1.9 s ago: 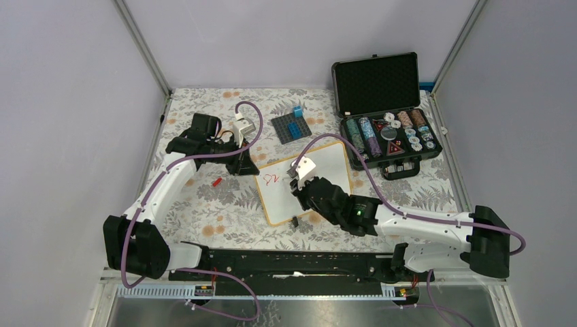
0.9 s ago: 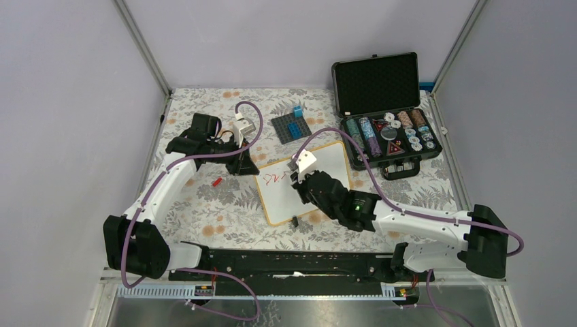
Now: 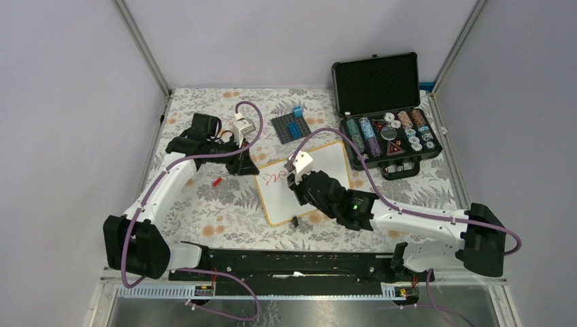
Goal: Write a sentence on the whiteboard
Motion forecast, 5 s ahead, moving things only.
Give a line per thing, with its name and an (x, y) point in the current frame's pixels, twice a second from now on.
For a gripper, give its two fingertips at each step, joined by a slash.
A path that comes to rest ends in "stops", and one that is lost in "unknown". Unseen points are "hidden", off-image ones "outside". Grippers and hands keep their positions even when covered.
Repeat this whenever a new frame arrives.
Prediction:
white marker with red tip: (293, 182) (297, 184) (303, 184) (303, 183) (301, 182) (299, 182) (301, 184) stops
robot's right gripper: (289, 182)/(291, 180) (294, 185)/(296, 183) (301, 180)/(303, 179) (302, 181)/(303, 179) (299, 178)/(301, 177) (296, 179)/(298, 178) (298, 182)/(300, 181) (303, 180)/(304, 179) stops

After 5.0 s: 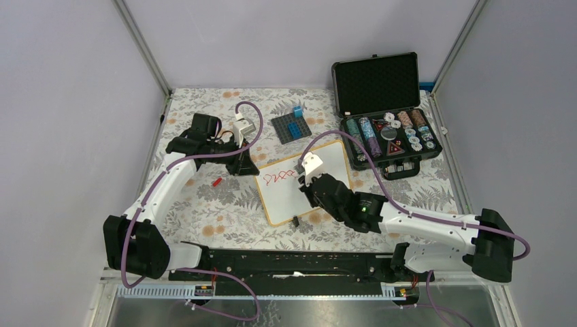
white marker with red tip: (305, 185) (312, 182) (310, 180) (310, 177) stops

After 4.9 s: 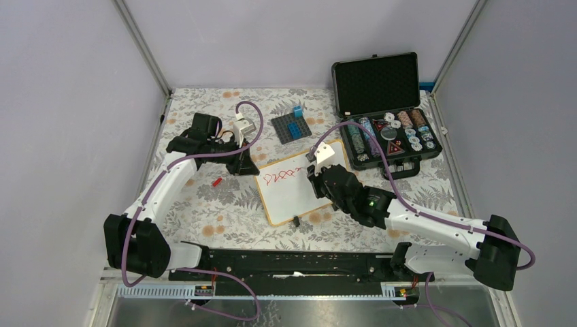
white marker with red tip: (312, 175) (315, 174) (316, 174) (317, 173) (319, 173) (322, 173) (325, 172) (325, 171) stops
robot's right gripper: (309, 175)/(311, 174) (312, 174)/(314, 173) (313, 176)/(315, 175) (315, 172)/(317, 171) (318, 172)/(320, 171) (318, 175)/(320, 174) (323, 171)/(325, 170) (325, 170)/(327, 169) (323, 168)/(325, 167) stops

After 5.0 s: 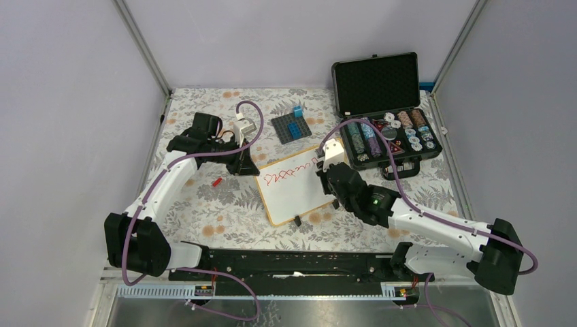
white marker with red tip: (321, 171) (322, 173) (318, 175) (305, 196) (295, 200) (289, 203) (291, 204) (303, 190) (317, 170) (319, 164) (322, 165)
robot's left gripper: (259, 172)/(260, 172) (259, 172)/(260, 172) (259, 172)/(260, 172) (258, 171)/(260, 173) (256, 171)/(259, 175) (259, 173)/(260, 174) (257, 172)/(257, 172) (243, 138)/(252, 150) (278, 194)/(274, 212) (303, 225)/(296, 233) (302, 216)/(297, 222)
robot's right gripper: (321, 171)/(323, 170) (322, 174)/(324, 173) (315, 178)/(317, 177) (302, 194)/(303, 193) (289, 202)/(290, 200) (282, 202)/(283, 200) (288, 205)/(289, 203) (293, 199)/(294, 196) (312, 165)/(314, 164) (316, 162)/(318, 160) (319, 163)/(321, 162)

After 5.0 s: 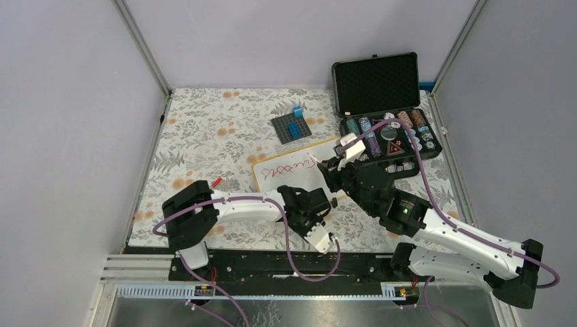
yellow-framed whiteboard: (302, 179) (301, 175) (282, 176) (261, 181) (255, 183) (255, 183) (255, 183) (256, 183) (260, 181) (263, 180) (264, 179)
white marker with red tip: (322, 165) (322, 167) (320, 169) (316, 172) (313, 174) (299, 182) (281, 194) (271, 196) (267, 198) stops
robot's left gripper: (303, 217)/(298, 223) (294, 212)/(287, 220) (288, 211)/(286, 213) (269, 220)/(267, 222) (282, 205)/(271, 222) (224, 150)/(233, 165) (214, 160)/(222, 167) (224, 167)/(227, 170) (234, 165)/(234, 165) (237, 163)/(237, 164) (238, 162)/(239, 163)
robot's right gripper: (319, 163)/(321, 162) (318, 164)/(320, 163) (318, 165)/(320, 164) (312, 170)/(314, 168) (309, 171)/(311, 170) (297, 179)/(298, 178) (277, 196)/(278, 194) (268, 195)/(269, 194) (265, 198)/(266, 196) stops

